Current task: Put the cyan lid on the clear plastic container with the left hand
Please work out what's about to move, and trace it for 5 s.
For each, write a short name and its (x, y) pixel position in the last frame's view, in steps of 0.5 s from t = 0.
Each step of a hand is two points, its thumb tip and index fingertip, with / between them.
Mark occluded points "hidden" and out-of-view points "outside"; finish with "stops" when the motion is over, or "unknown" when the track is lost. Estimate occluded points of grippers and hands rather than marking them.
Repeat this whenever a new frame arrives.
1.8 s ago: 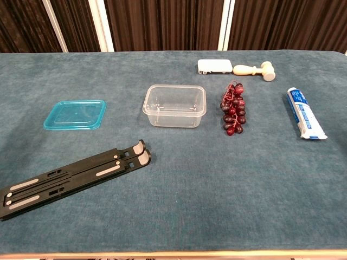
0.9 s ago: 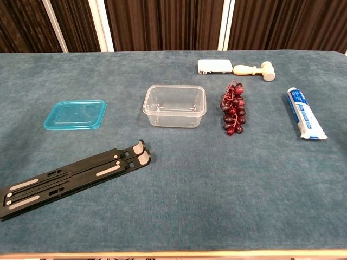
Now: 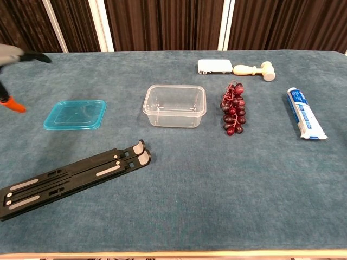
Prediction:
cyan plastic lid: (76, 115) (76, 115) (76, 115) (76, 115) (75, 114) (73, 106) (92, 85) (143, 76) (168, 85) (174, 92) (175, 96)
left robot hand: (24, 110)/(50, 61) (48, 121)/(72, 76) (67, 130)/(89, 89) (67, 132)/(90, 93) (67, 132)/(90, 92) (65, 123)/(86, 82) (83, 102)/(104, 60) (134, 93)/(153, 53) (161, 102)/(179, 62) (167, 110)/(186, 69) (169, 113)/(188, 73)

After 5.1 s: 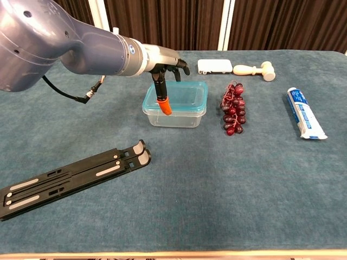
left robot hand: (169, 114)/(188, 74) (168, 115)/(187, 76) (168, 115)/(186, 76) (168, 116)/(185, 77) (168, 117)/(184, 77) (168, 118)/(184, 78) (168, 119)/(184, 79) (167, 119)/(184, 77) (162, 120)/(183, 79) (159, 118)/(181, 76) (155, 108)/(179, 70)

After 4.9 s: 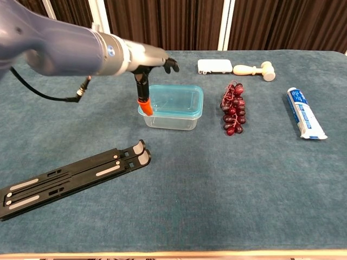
left robot hand: (150, 114)/(177, 71) (172, 80)/(184, 65) (181, 78)/(184, 74) (184, 77)/(186, 76) (191, 73)/(192, 72) (192, 76)/(194, 75) (192, 85)/(194, 83) (201, 88)/(202, 87) (199, 90)/(200, 89) (199, 93)/(200, 91) (200, 94)/(201, 92)

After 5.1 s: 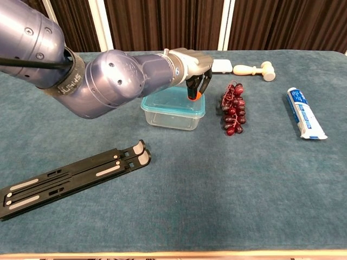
cyan plastic lid: (174, 101) (174, 101) (174, 102) (174, 102) (174, 102) (174, 102) (174, 102) (174, 104) (176, 107) stops
left robot hand: (200, 95)/(201, 93) (199, 96)/(200, 94) (199, 97)/(200, 95) (203, 92)/(204, 90) (202, 79)/(203, 77) (189, 100)/(191, 98) (190, 108)/(192, 106) (191, 114)/(193, 112) (195, 118)/(196, 116) (195, 120)/(197, 118) (192, 118)/(194, 116)

